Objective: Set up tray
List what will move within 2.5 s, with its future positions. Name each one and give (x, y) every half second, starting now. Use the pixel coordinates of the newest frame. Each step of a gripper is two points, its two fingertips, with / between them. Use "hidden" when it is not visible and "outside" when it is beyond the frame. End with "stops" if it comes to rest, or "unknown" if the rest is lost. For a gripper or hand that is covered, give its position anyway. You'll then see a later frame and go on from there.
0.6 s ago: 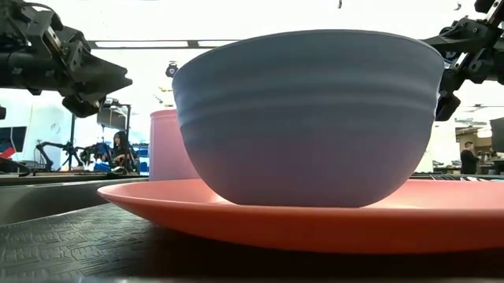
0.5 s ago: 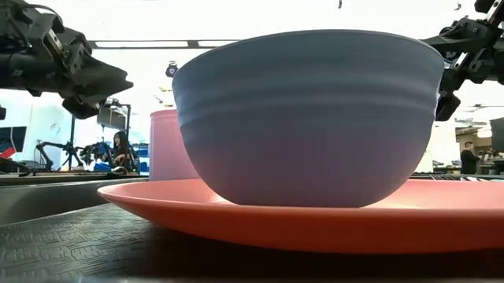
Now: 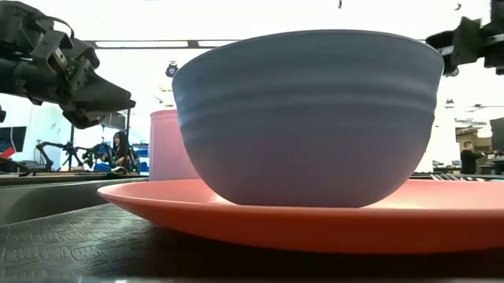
robot's left gripper: (132, 113)/(131, 108) (130, 132)/(129, 128) (127, 144)/(126, 141) stops
robot's right gripper: (476, 14)/(448, 25) outside/(501, 7) (423, 32)/(408, 39) stops

